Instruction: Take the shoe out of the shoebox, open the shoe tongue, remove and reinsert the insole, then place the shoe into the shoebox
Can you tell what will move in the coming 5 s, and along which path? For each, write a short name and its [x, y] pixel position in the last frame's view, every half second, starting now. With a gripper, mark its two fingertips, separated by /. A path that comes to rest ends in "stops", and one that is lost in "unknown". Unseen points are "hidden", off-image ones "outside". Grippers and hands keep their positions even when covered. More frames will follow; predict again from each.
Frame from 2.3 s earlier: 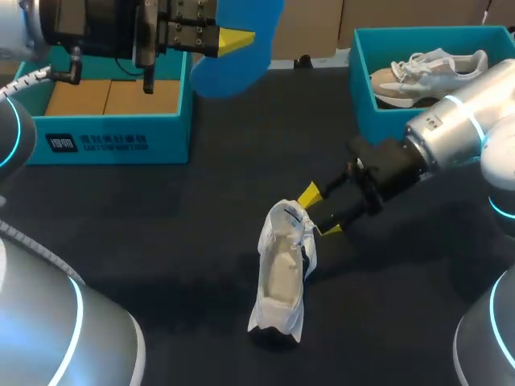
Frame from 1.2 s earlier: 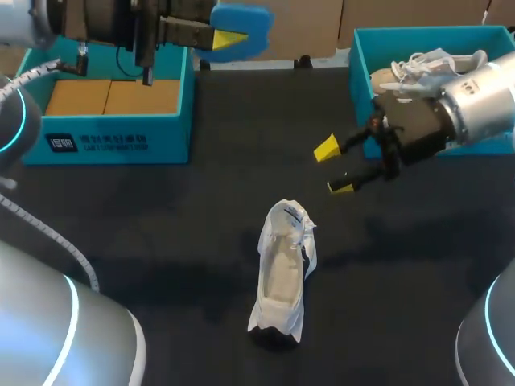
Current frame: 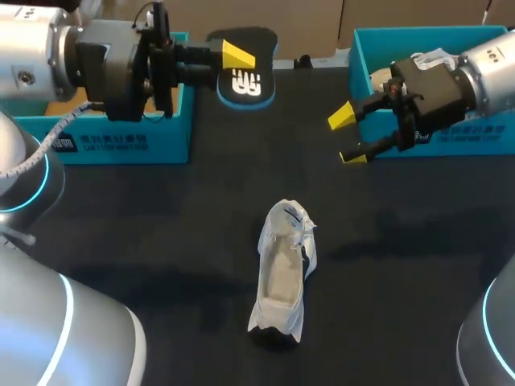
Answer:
black and blue insole: [245, 64] [244, 83] [244, 97] [257, 112] [267, 108] [267, 108] [271, 108] [277, 112] [284, 124] [288, 119] [288, 120]
robot's left gripper: [255, 66]/[254, 70] [253, 92]/[253, 95] [254, 106]/[254, 108] [270, 120]/[270, 122] [280, 114]/[280, 116] [280, 117]/[279, 119] [284, 115]/[284, 117] [291, 124]/[291, 126] [300, 133]/[299, 134] [304, 132]/[303, 134] [304, 133]/[303, 134]
robot's right gripper: [331, 128]/[341, 157] [340, 108]/[347, 139] [344, 97]/[352, 130] [336, 85]/[340, 122] [333, 86]/[336, 123] [333, 84]/[335, 123] [321, 87]/[324, 125] [311, 82]/[313, 123] [294, 84]/[297, 120] [290, 103]/[290, 112] [290, 99]/[291, 112]

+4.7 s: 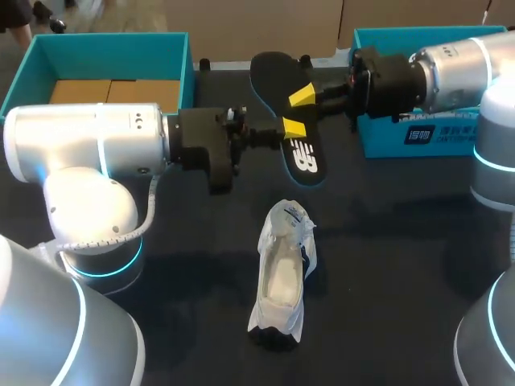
black and blue insole: [289, 117] [288, 122] [289, 122] [289, 122] [291, 137] [288, 145] [286, 148] stops
robot's left gripper: [304, 132]/[304, 133] [305, 133]/[304, 135] [306, 135]/[306, 136] [307, 136]/[304, 142] [284, 121]/[271, 156] [247, 111]/[223, 146] [237, 77]/[208, 112] [260, 40]/[218, 69] [286, 37]/[238, 60] [309, 46]/[256, 58] [316, 42]/[264, 57]
robot's right gripper: [290, 104]/[290, 109] [290, 97]/[291, 115] [291, 104]/[291, 116] [290, 112]/[290, 114] [291, 128]/[291, 130] [286, 139]/[286, 141] stops

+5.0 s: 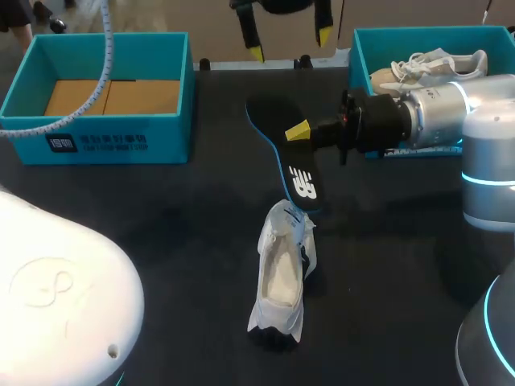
robot's left gripper: [316, 42]/[264, 57] [285, 42]/[235, 70] [263, 50]/[224, 93] [252, 66]/[222, 112] [248, 85]/[223, 129] [242, 91]/[226, 136] [256, 109]/[248, 154] [262, 109]/[257, 148] [272, 120]/[270, 139] [277, 119]/[276, 132] [279, 124]/[278, 127]

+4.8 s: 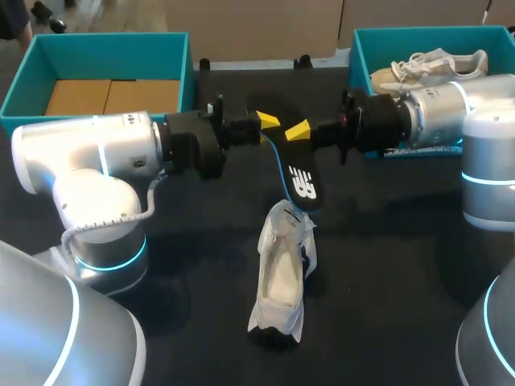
black and blue insole: [286, 149] [286, 150] [265, 169] [253, 186] [241, 203] [249, 228] [249, 243] [251, 250] [250, 250] [256, 271] [258, 284]
robot's left gripper: [278, 124]/[278, 127] [277, 125]/[277, 128] [256, 140]/[256, 143] [244, 169]/[243, 173] [235, 173]/[234, 176] [245, 205]/[244, 208] [240, 220]/[239, 224] [248, 241]/[246, 245] [249, 246]/[248, 250] [258, 269]/[257, 273] [263, 277]/[261, 280]
robot's right gripper: [286, 139]/[286, 140] [292, 134]/[291, 148] [319, 132]/[319, 161] [328, 153]/[328, 167] [337, 163]/[336, 171] [354, 189]/[355, 180] [357, 214]/[362, 200] [369, 242]/[372, 216] [374, 263]/[380, 233] [367, 290]/[369, 252] [352, 307]/[355, 269]

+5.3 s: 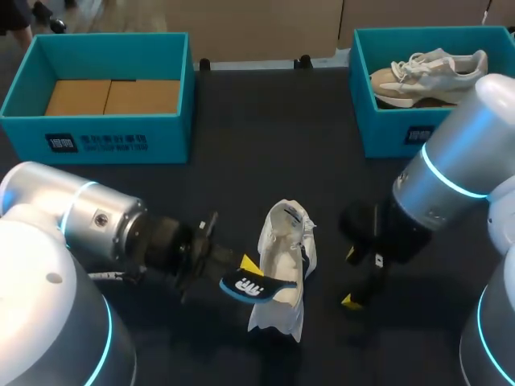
black and blue insole: [258, 285] [250, 291] [250, 290] [251, 293] [259, 292] [266, 290] [266, 288] [270, 287] [274, 285] stops
robot's left gripper: [263, 278]/[262, 281] [257, 283]/[256, 286] [260, 280]/[259, 283] [260, 286]/[258, 289] [270, 284]/[269, 287] [277, 283]/[276, 286] [275, 280]/[274, 283] [277, 279]/[276, 282] [280, 278]/[279, 281] [283, 278]/[282, 281] [284, 271]/[280, 284]
robot's right gripper: [348, 304]/[351, 266] [327, 315]/[333, 276] [318, 317]/[324, 276] stops

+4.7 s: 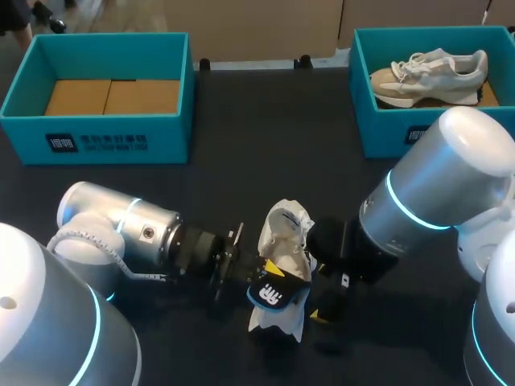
black and blue insole: [279, 284] [275, 285] [277, 285] [277, 279] [277, 275] [276, 274] [278, 271] [280, 266] [280, 264] stops
robot's left gripper: [283, 278]/[282, 281] [286, 271]/[281, 287] [288, 281]/[287, 285] [286, 279]/[285, 282] [290, 277]/[289, 282] [285, 274]/[281, 288] [287, 282]/[286, 285] [292, 277]/[291, 280] [294, 273]/[291, 287] [289, 282]/[288, 285] [295, 274]/[294, 277]

